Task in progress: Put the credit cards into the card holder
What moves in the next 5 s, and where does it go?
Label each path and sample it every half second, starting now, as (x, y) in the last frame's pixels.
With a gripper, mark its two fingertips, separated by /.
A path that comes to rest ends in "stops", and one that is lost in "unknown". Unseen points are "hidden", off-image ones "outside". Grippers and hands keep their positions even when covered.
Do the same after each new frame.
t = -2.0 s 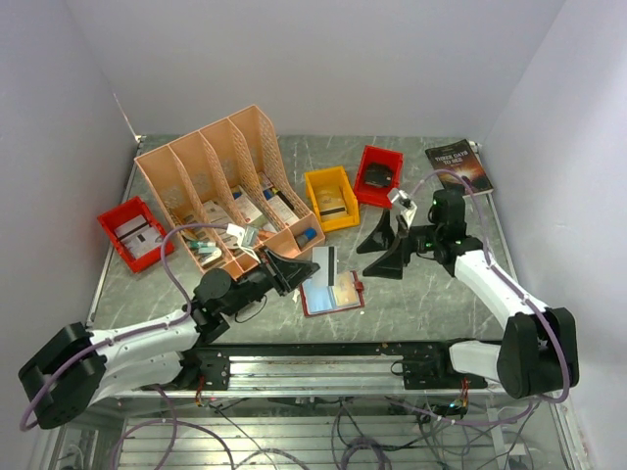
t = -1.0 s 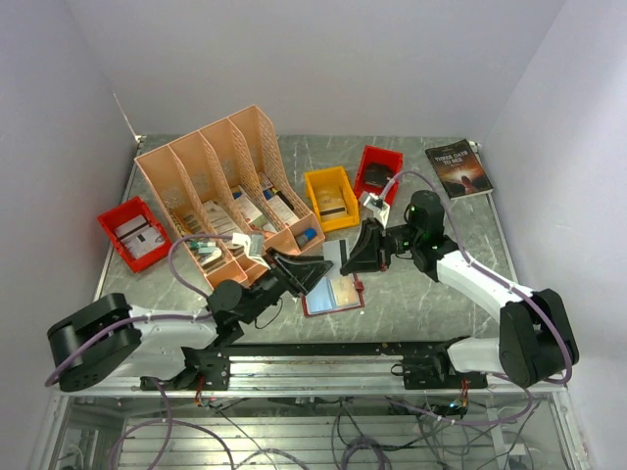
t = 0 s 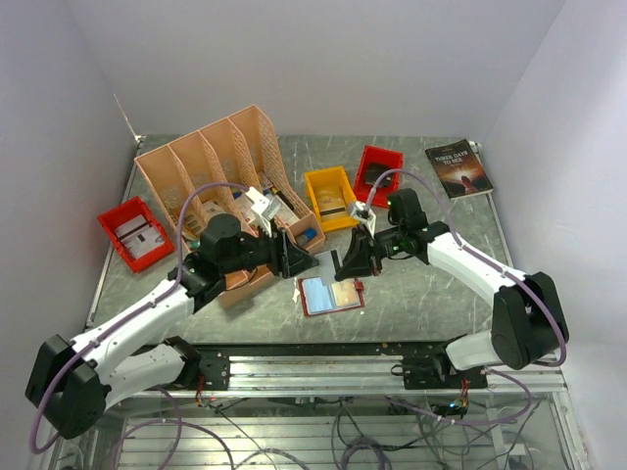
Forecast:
robot's left gripper: (307, 254)/(316, 261) (317, 256)/(321, 261) (321, 292)/(325, 298) (315, 273)/(320, 277) (327, 268)/(327, 268) (321, 270)/(321, 270) (321, 274)/(321, 274) (326, 281)/(327, 281) (326, 281)/(328, 284) (328, 282)/(328, 282) (324, 286)/(324, 286)
robot's right gripper: (334, 277)/(334, 276) (332, 279)/(332, 278) (334, 271)/(334, 270) (334, 269)/(333, 268) (333, 267)/(333, 266) (338, 265)/(334, 257) (341, 266)/(335, 257) (335, 260)/(335, 260) (335, 261)/(334, 261) (334, 265)/(333, 265) (335, 261)/(332, 249)

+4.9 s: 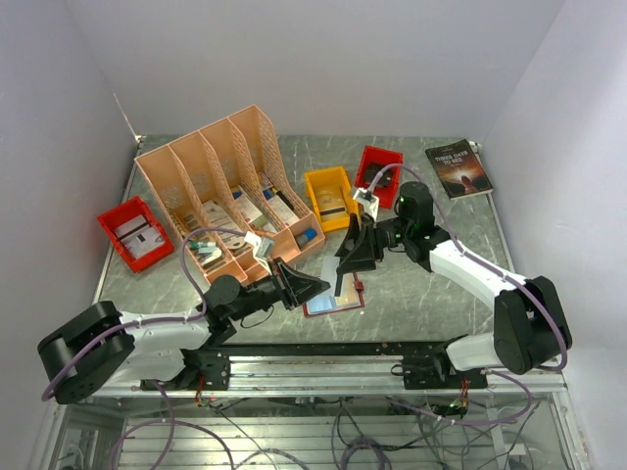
grey credit card with black stripe: (331, 276) (316, 286) (314, 293) (317, 295) (321, 298) stops
robot's left gripper: (328, 283)/(328, 283) (314, 292)/(314, 292) (314, 298)/(314, 298) (321, 299)/(321, 299) (323, 303)/(323, 303) stops
robot's right gripper: (336, 270)/(331, 262) (358, 266)/(360, 259) (359, 289)/(361, 280) (358, 288)/(361, 277) stops

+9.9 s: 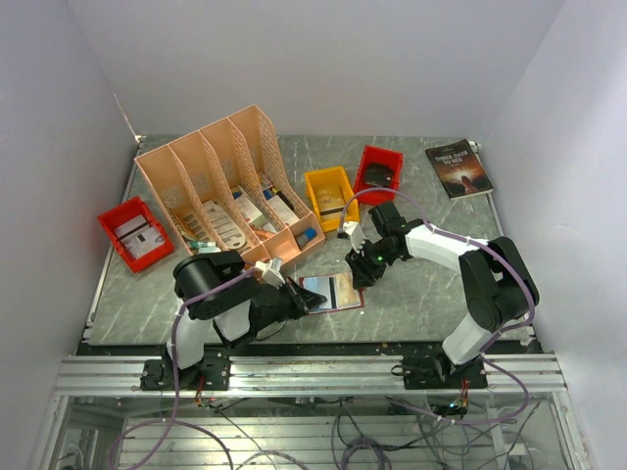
robot's right gripper: (354, 286)/(359, 278) (354, 286)/(358, 277) (354, 286)/(358, 278) (354, 286)/(358, 278) (354, 286)/(358, 277) (354, 286)/(358, 277) (354, 286)/(358, 277) (354, 286)/(358, 277) (357, 277)/(363, 264) (328, 271)/(328, 270) (310, 281)/(310, 280)

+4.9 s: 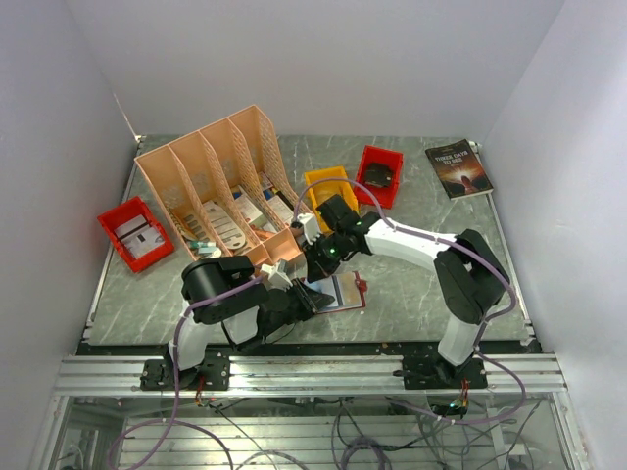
grey credit card with black stripe: (329, 292) (330, 292) (331, 292) (333, 292) (333, 292) (335, 292) (335, 292) (335, 292) (337, 291) (342, 290) (346, 290)
robot's left gripper: (332, 300)/(334, 299) (332, 300)/(334, 299) (332, 300)/(335, 299) (328, 302)/(332, 300) (321, 300)/(329, 298) (315, 301)/(316, 300) (322, 292)/(322, 292) (317, 294)/(317, 294) (325, 292)/(325, 292) (331, 291)/(331, 291) (336, 293)/(336, 293)
robot's right gripper: (309, 280)/(309, 279) (310, 287)/(311, 285) (318, 287)/(319, 286) (319, 288)/(320, 287) (321, 287)/(322, 286) (323, 281)/(325, 276) (367, 277)/(368, 276) (371, 299)/(371, 298) (366, 298)/(366, 297) stops

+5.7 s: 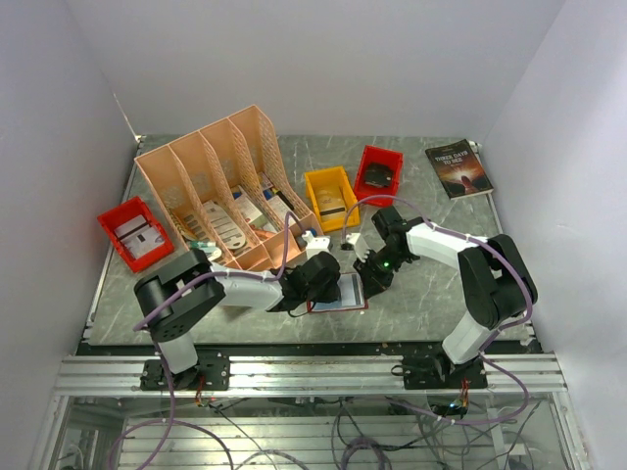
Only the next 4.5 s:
robot's left gripper: (337, 293)/(339, 293) (329, 290)/(337, 290) (320, 287)/(329, 288) (306, 278)/(320, 279) (292, 282)/(313, 283) (288, 289)/(308, 290) (285, 299)/(302, 298) (290, 304)/(303, 303) (305, 300)/(315, 299) (318, 300)/(327, 300)
robot's right gripper: (365, 296)/(366, 295) (364, 292)/(366, 289) (366, 288)/(367, 285) (367, 285)/(368, 281) (364, 275)/(365, 270) (367, 281)/(364, 268) (370, 290)/(364, 273) (366, 292)/(361, 271) (363, 290)/(361, 269) (363, 281)/(363, 263)

